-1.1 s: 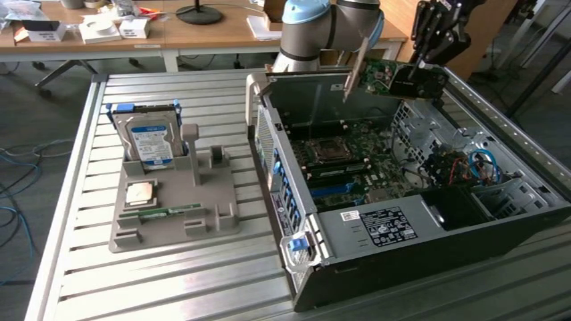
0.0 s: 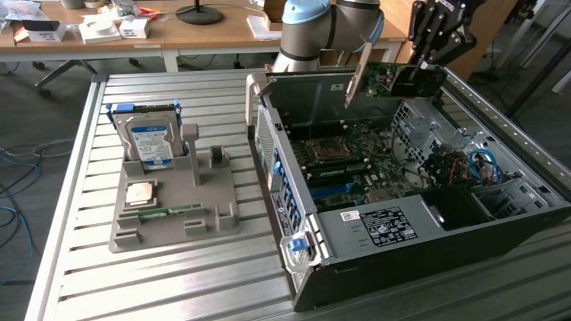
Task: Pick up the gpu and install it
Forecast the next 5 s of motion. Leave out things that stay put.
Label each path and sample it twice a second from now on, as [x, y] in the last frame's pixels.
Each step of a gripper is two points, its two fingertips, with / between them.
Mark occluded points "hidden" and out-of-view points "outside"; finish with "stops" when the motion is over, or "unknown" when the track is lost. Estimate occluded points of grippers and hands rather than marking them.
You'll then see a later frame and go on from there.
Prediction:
green graphics card with metal bracket: [397, 80] [397, 81] [397, 81] [396, 82] [396, 82] [393, 82] [391, 82] [388, 83] [386, 83] [382, 83] [378, 83]
gripper: [412, 70]/[416, 76] [411, 71]/[416, 77] [411, 71]/[416, 77] [411, 72]/[416, 77] [409, 72]/[415, 78] [407, 73]/[412, 79] [407, 73]/[412, 79] [405, 73]/[410, 79] [401, 73]/[406, 79] [396, 74]/[402, 80] [393, 74]/[398, 80]

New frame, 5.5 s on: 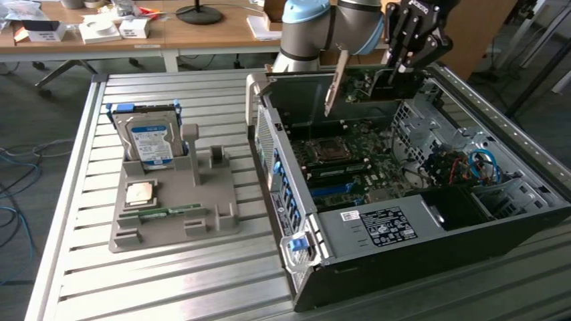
green graphics card with metal bracket: [374, 84] [371, 84] [368, 84] [366, 85] [362, 85] [359, 85] [357, 86] [354, 88] [352, 91] stops
gripper: [389, 74]/[394, 80] [387, 75]/[392, 81] [385, 75]/[390, 81] [382, 75]/[387, 81] [378, 75]/[383, 81] [374, 76]/[379, 82] [372, 77]/[376, 83] [369, 79]/[374, 85] [367, 82]/[371, 88] stops

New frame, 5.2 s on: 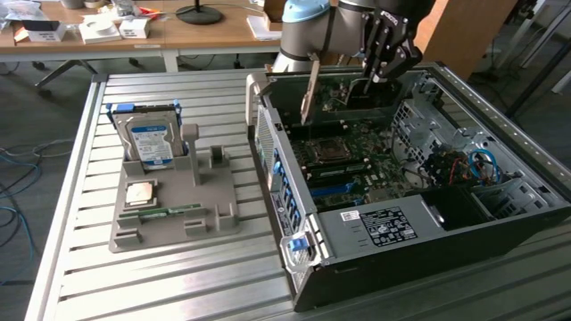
green graphics card with metal bracket: [351, 93] [350, 95] [350, 95] [350, 95] [351, 96] [352, 96] [354, 97] [356, 98] [359, 99] [361, 101] [363, 102]
gripper: [365, 84]/[370, 90] [365, 87]/[369, 93] [364, 88]/[369, 94] [364, 88]/[368, 94] [363, 88]/[367, 94] [364, 88]/[368, 94] [369, 87]/[374, 93] [371, 87]/[375, 93] [373, 88]/[377, 95] [375, 91]/[380, 98] [377, 94]/[382, 100]

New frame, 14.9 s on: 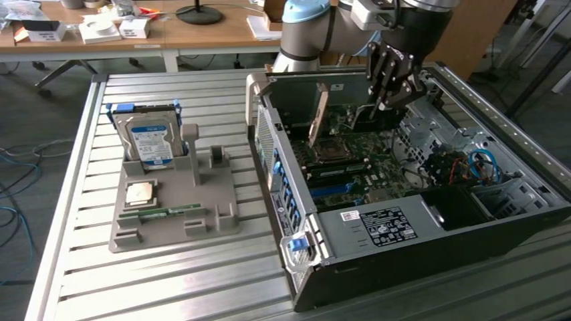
green graphics card with metal bracket: [358, 118] [357, 118] [357, 119] [356, 121] [355, 123] [354, 125] stops
gripper: [372, 109]/[376, 116] [372, 110]/[376, 116] [371, 110]/[376, 117] [371, 112]/[375, 119] [369, 116]/[373, 122] [369, 117]/[373, 124] stops

